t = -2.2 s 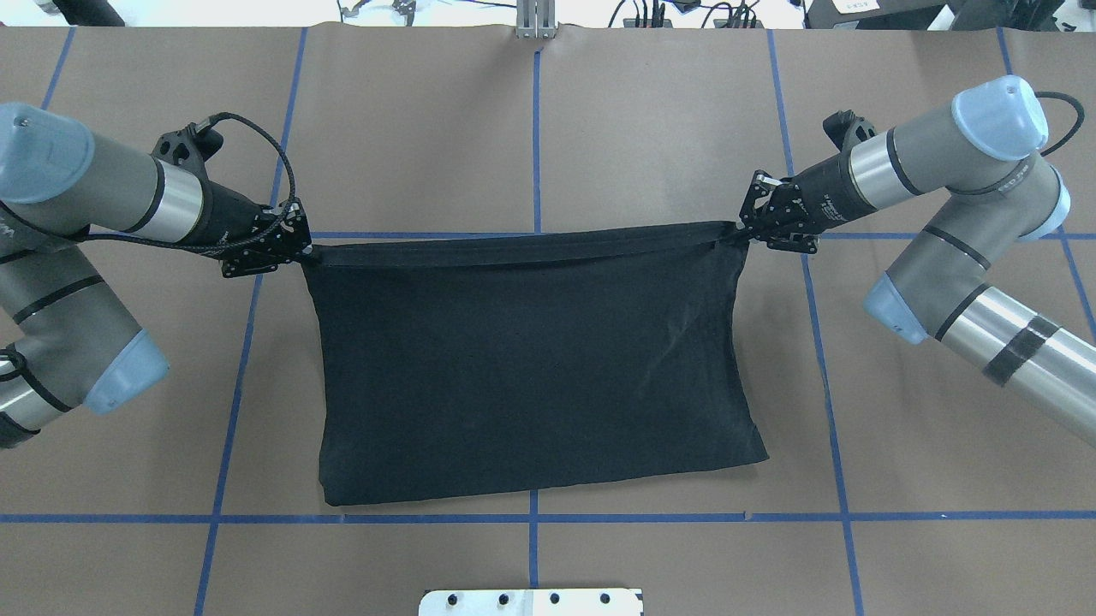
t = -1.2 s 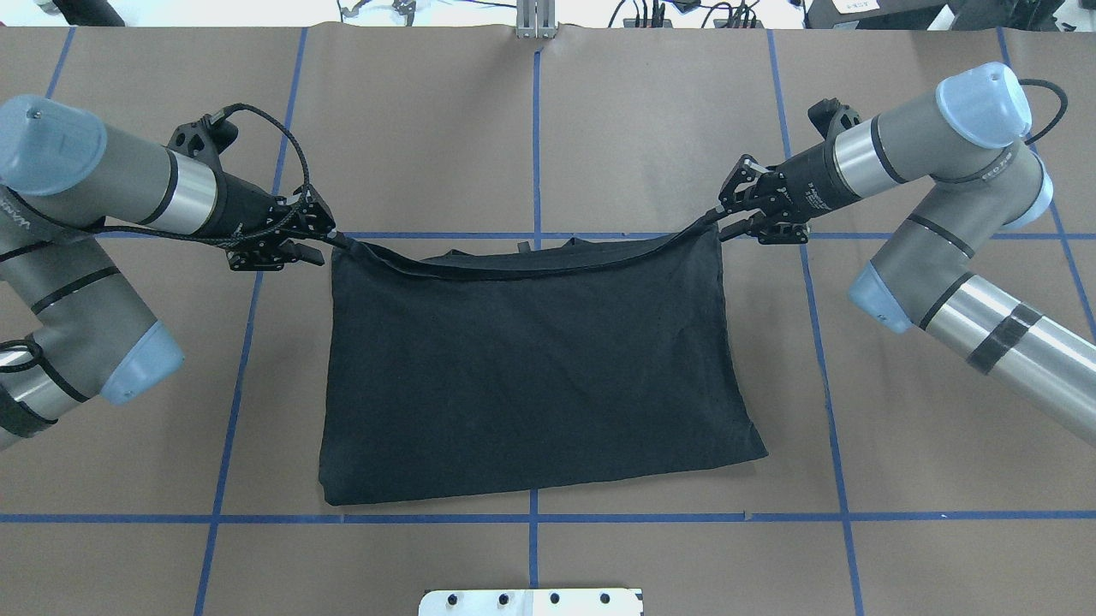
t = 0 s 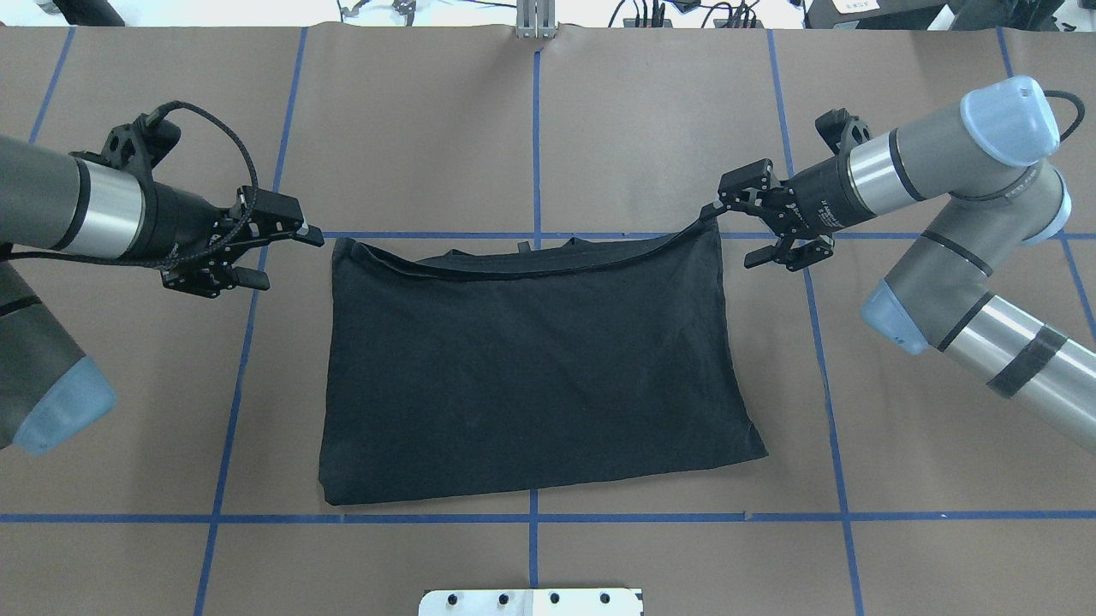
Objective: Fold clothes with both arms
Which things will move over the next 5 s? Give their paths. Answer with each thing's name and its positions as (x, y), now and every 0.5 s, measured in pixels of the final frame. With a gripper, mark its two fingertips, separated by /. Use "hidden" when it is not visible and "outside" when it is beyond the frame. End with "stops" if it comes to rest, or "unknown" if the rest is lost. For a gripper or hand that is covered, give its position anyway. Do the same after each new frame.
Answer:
black T-shirt: (533, 366) (533, 366) (533, 366) (533, 366) (533, 366) (533, 366) (533, 366) (533, 366) (539, 390) (554, 427) (558, 436)
robot's left gripper: (271, 280)/(321, 241) (273, 317)/(322, 273) (274, 318)/(323, 275) (278, 316)/(326, 272) (280, 314)/(329, 270) (280, 314)/(329, 270) (278, 313)/(327, 269) (275, 310)/(324, 265) (271, 308)/(320, 263) (270, 310)/(319, 265) (267, 330)/(317, 287)
robot's right gripper: (701, 218)/(742, 260) (695, 253)/(738, 293) (701, 336)/(747, 371) (716, 377)/(763, 410) (723, 412)/(772, 443) (724, 423)/(768, 451) (723, 432)/(763, 457) (730, 455)/(736, 459) (725, 514)/(726, 514) outside (694, 584)/(733, 603)

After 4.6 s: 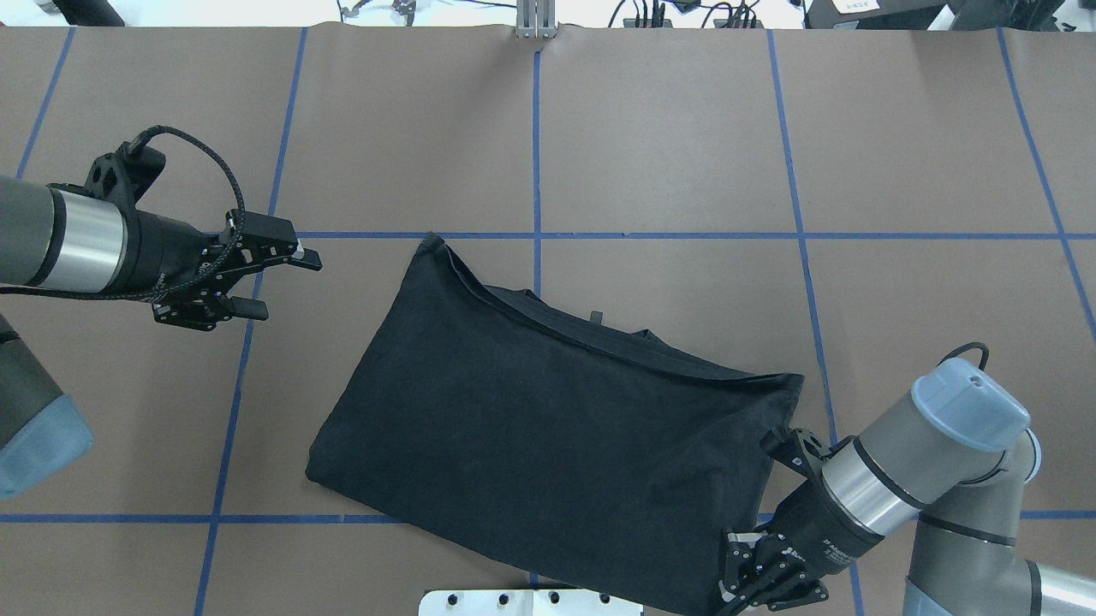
black T-shirt: (558, 436) (558, 436) (558, 436) (558, 436) (558, 436) (558, 436) (558, 436) (558, 431) (558, 415) (558, 399) (554, 377)
robot's left gripper: (270, 312)/(319, 268) (267, 345)/(318, 303) (295, 430)/(345, 387) (307, 479)/(357, 437) (301, 484)/(351, 441) (302, 487)/(351, 446) (319, 485)/(350, 460) (342, 476)/(346, 473) (333, 444)/(335, 442) (343, 338)/(345, 336) (385, 247)/(387, 245)
robot's right gripper: outside (692, 554)/(744, 582) (698, 471)/(753, 509) (697, 446)/(751, 485) (699, 439)/(753, 478) (700, 436)/(754, 475) (703, 432)/(756, 472) (705, 428)/(758, 468) (710, 412)/(762, 454) (719, 392)/(769, 435) (731, 372)/(780, 417)

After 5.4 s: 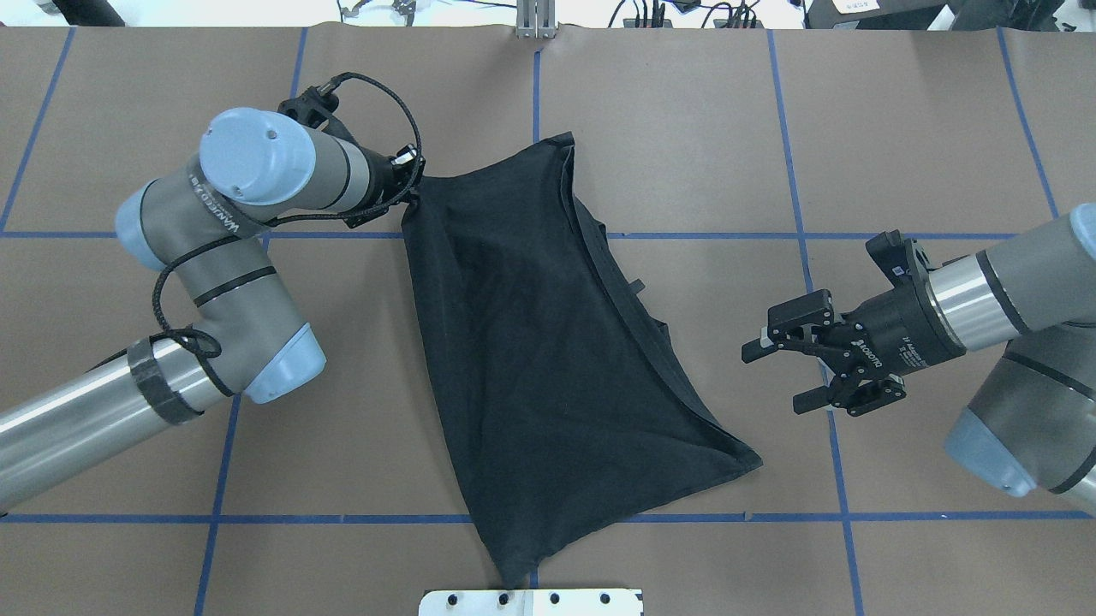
black T-shirt: (548, 358) (540, 318) (534, 306) stops
robot's left gripper: (412, 193)/(414, 192) (444, 139)/(445, 138) (448, 125)/(450, 123) (424, 116)/(453, 91) (356, 107)/(399, 70) (285, 137)/(331, 108) (260, 155)/(307, 131) (251, 162)/(299, 139) stops
robot's right gripper: (743, 357)/(790, 403) (768, 331)/(813, 380) (779, 318)/(823, 368) (752, 295)/(798, 345) (694, 284)/(746, 317) (643, 309)/(704, 320) (608, 348)/(674, 341) (619, 374)/(681, 352) (626, 383)/(685, 358) (627, 390)/(686, 364) (632, 390)/(689, 365)

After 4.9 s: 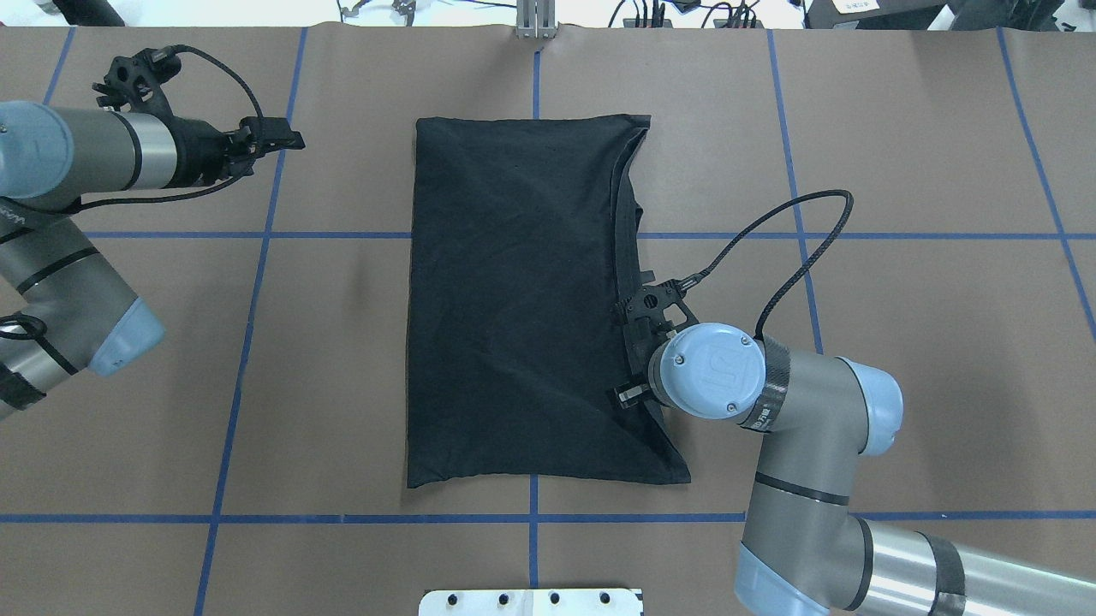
robot's right gripper: (631, 390)/(689, 364) (634, 389)/(692, 364) (645, 378)/(702, 352) (680, 365)/(737, 338) (694, 349)/(753, 323) (662, 368)/(720, 339) (640, 402)/(696, 369) (637, 422)/(692, 388) (644, 420)/(699, 387) (650, 413)/(704, 381) (655, 409)/(710, 378)

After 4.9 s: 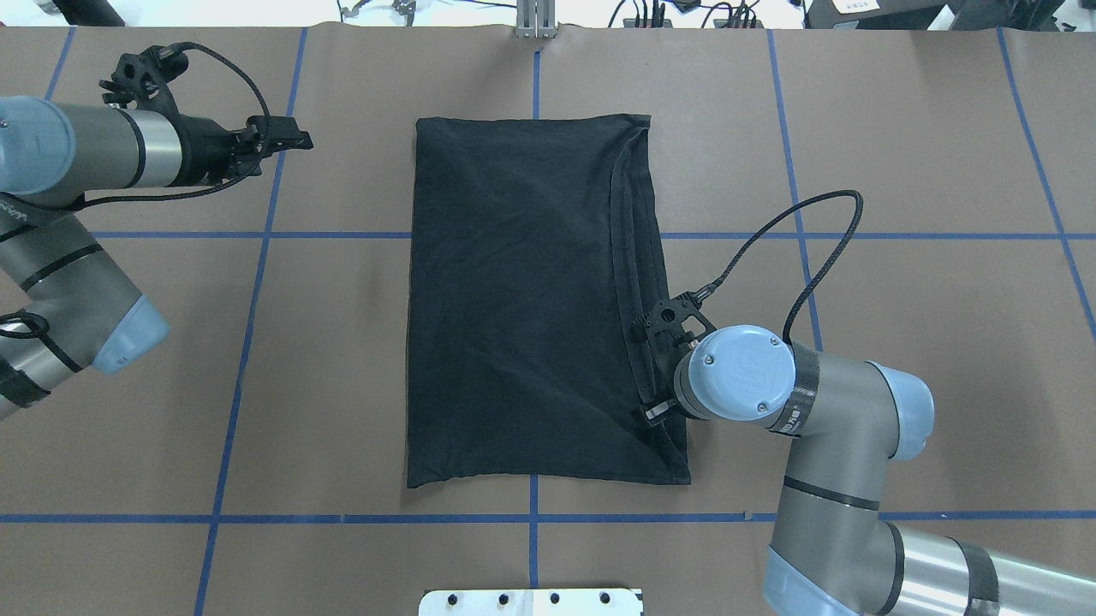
robot's right gripper: (655, 410)/(709, 378) (656, 408)/(711, 377) (649, 413)/(704, 381) (653, 414)/(707, 383) (678, 404)/(733, 374) (697, 387)/(754, 360) (662, 368)/(720, 341) (635, 365)/(692, 339) (633, 372)/(689, 345) (639, 376)/(695, 350) (645, 376)/(701, 350)

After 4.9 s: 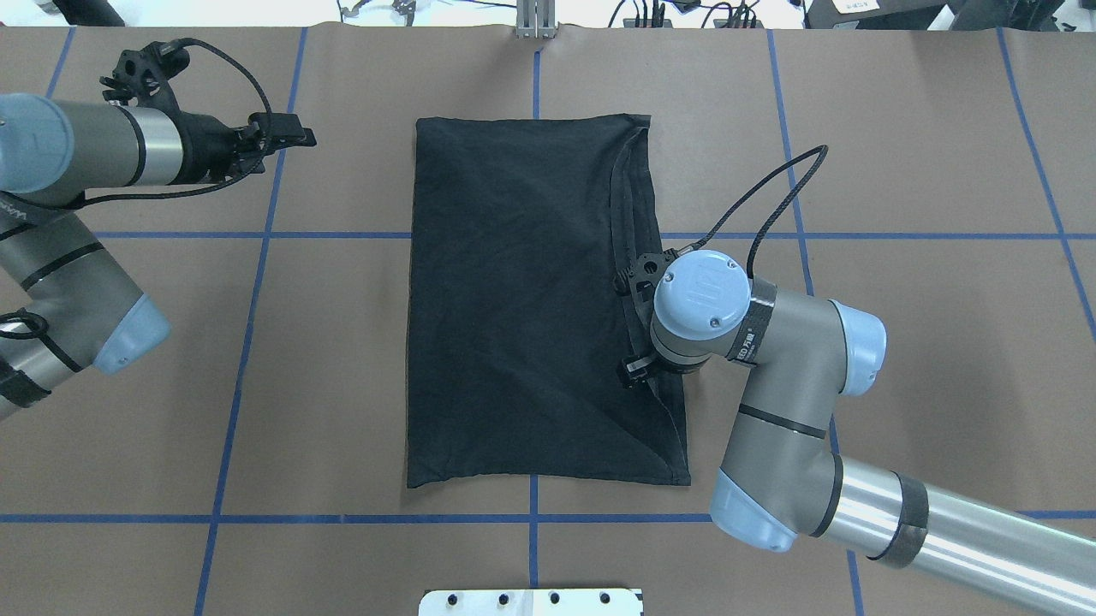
robot's right gripper: (643, 377)/(699, 351) (664, 371)/(720, 347) (680, 358)/(738, 336) (664, 331)/(723, 309) (645, 290)/(704, 270) (628, 256)/(684, 238) (623, 236)/(678, 218) (646, 224)/(700, 206) (658, 222)/(711, 204) (642, 205)/(696, 187) (639, 193)/(691, 176)

